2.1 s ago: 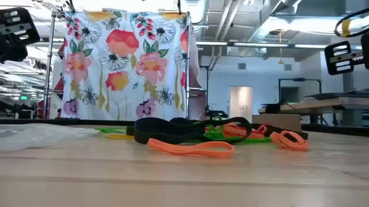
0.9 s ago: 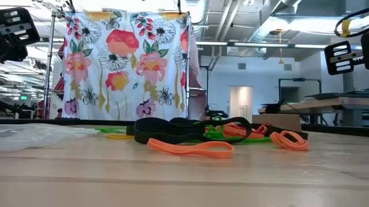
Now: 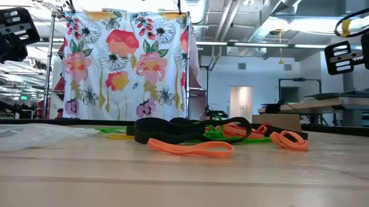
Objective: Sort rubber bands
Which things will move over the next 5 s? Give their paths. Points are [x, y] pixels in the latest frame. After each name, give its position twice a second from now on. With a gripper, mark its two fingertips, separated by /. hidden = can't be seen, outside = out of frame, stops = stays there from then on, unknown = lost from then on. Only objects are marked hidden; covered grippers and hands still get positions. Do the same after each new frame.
clear plastic zip bag: [53, 130] [53, 130] [53, 130] [53, 130] [53, 130] [53, 130] [53, 130] [59, 129] [104, 97] [147, 84] [160, 97]
robot's left gripper: outside [31, 7]/[31, 7] outside outside [94, 32]/[94, 32] [65, 108]/[61, 107] [53, 125]/[47, 126] [48, 132]/[47, 132] [107, 71]/[107, 71] [143, 55]/[143, 55] [168, 68]/[168, 68]
robot's right gripper: outside outside [333, 47]/[331, 47] outside outside [277, 24]/[273, 30] [264, 26]/[261, 32] [262, 26]/[259, 32] [262, 27]/[259, 32] [244, 47]/[244, 54] [190, 53]/[193, 60]

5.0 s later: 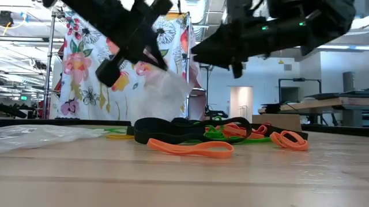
clear plastic zip bag: [160, 97] [171, 87] [169, 87] [166, 84] [169, 82] [171, 83] [170, 84] [169, 85] [173, 85] [179, 85] [179, 80]
robot's left gripper: [168, 68]/[168, 68] [170, 54]/[170, 54] [172, 56]/[172, 56] [177, 29]/[176, 37] [167, 40]/[169, 47] [169, 43]/[172, 48] [181, 32]/[179, 41] [178, 44]/[173, 53] [170, 45]/[167, 54] [168, 45]/[166, 50] [166, 53]/[166, 54]
robot's right gripper: [190, 53]/[193, 60] [175, 58]/[179, 64] [177, 64]/[177, 64] [182, 71]/[182, 71] [184, 73]/[184, 73] [183, 70]/[183, 70] [183, 72]/[183, 72] [182, 71]/[182, 71] [180, 67]/[180, 67] [181, 66]/[181, 66] [182, 59]/[182, 59]

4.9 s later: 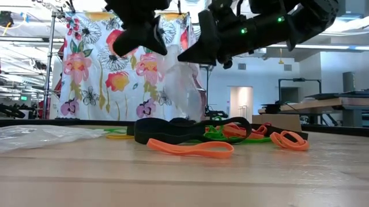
clear plastic zip bag: [182, 82] [166, 70] [164, 66] [163, 61] [166, 61] [177, 64] [178, 67] [178, 69] [180, 70] [179, 66] [182, 52]
robot's left gripper: [166, 53]/[166, 53] [169, 46]/[169, 46] [164, 46]/[164, 46] [166, 41]/[166, 41] [159, 42]/[159, 42] [158, 41]/[158, 41] [158, 44]/[158, 44] [159, 44]/[159, 44] [159, 44]/[159, 44] [160, 43]/[160, 43] [179, 30]/[179, 30]
robot's right gripper: [179, 59]/[179, 59] [176, 45]/[176, 45] [169, 37]/[169, 37] [164, 31]/[164, 31] [167, 31]/[173, 32] [187, 31]/[199, 33] [195, 47]/[204, 47] [193, 49]/[193, 49] [187, 50]/[198, 50] [194, 50]/[194, 50] [173, 23]/[173, 23]

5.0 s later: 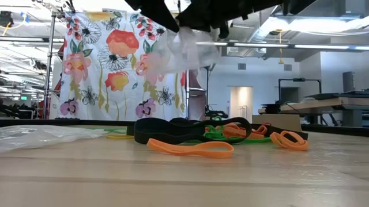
clear plastic zip bag: [182, 52] [181, 52] [176, 61] [177, 68] [173, 70] [174, 78] [175, 86] [175, 89] [172, 89] [165, 89] [145, 91]
robot's left gripper: [179, 30]/[179, 30] [173, 34]/[173, 34] [164, 39]/[164, 39] [148, 41]/[148, 41] [146, 61]/[146, 61] [147, 66]/[147, 66] [148, 66]/[148, 66] [149, 66]/[149, 66] [149, 66]/[149, 66] [143, 68]/[143, 68] [120, 68]/[120, 68]
robot's right gripper: [173, 23]/[173, 23] [170, 22]/[170, 22] [179, 35]/[186, 37] [208, 13]/[214, 22] [213, 86]/[219, 88] [247, 102]/[244, 104] [241, 142]/[238, 133] [235, 113]/[234, 111] [216, 105]/[214, 106] [192, 103]/[194, 103] [157, 67]/[160, 71]

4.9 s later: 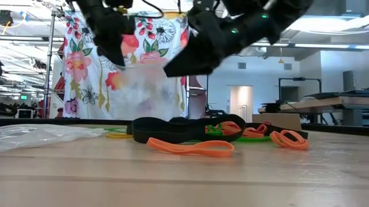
clear plastic zip bag: [148, 93] [134, 83] [132, 86] [132, 87] [142, 86] [152, 83] [154, 81] [158, 78] [155, 79] [147, 81] [139, 80]
green rubber band: [111, 131] [111, 131] [111, 131] [126, 69] [130, 34] [132, 38] [142, 51] [150, 54] [151, 65] [143, 83] [131, 100]
robot's left gripper: [123, 70]/[123, 70] [111, 64]/[111, 64] [106, 66]/[106, 66] [107, 65]/[107, 65] [119, 67]/[119, 67] [126, 62]/[126, 62] [126, 61]/[126, 61] [129, 59]/[129, 59] [130, 59]/[130, 59] [118, 51]/[118, 51] [114, 55]/[114, 55]
robot's right gripper: [165, 71]/[167, 75] [117, 91]/[122, 93] [118, 134]/[123, 133] [138, 58]/[138, 58] [138, 25]/[138, 25] [139, 27]/[139, 27] [154, 49]/[154, 49] [151, 48]/[154, 49] [150, 38]/[154, 42] [188, 34]/[191, 36] [195, 53]/[198, 53]

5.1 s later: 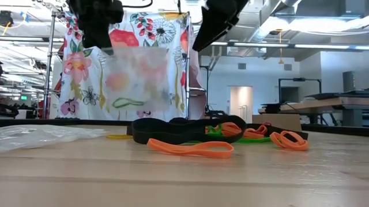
clear plastic zip bag: [137, 79] [138, 79] [141, 87] [142, 87] [144, 87] [145, 87] [148, 87] [150, 85] [164, 71] stops
green rubber band: [128, 103] [131, 105] [133, 111] [134, 112] [136, 112] [138, 111] [141, 109] [143, 109] [161, 99] [158, 98] [161, 98]
robot's left gripper: [112, 55]/[112, 55] [112, 56]/[112, 56] [117, 62]/[117, 62] [119, 64]/[119, 64] [120, 63]/[120, 63] [121, 63]/[121, 63] [124, 63]/[124, 63] [125, 62]/[125, 62] [136, 53]/[136, 53] stops
robot's right gripper: [194, 50]/[198, 51] [225, 77]/[223, 83] [201, 86]/[204, 91] [199, 92]/[201, 96] [196, 94]/[198, 99] [194, 93]/[197, 98] [157, 32]/[164, 39] [154, 30]/[159, 34] [154, 30]/[159, 34] [157, 38]/[161, 41] [142, 46]/[147, 49]

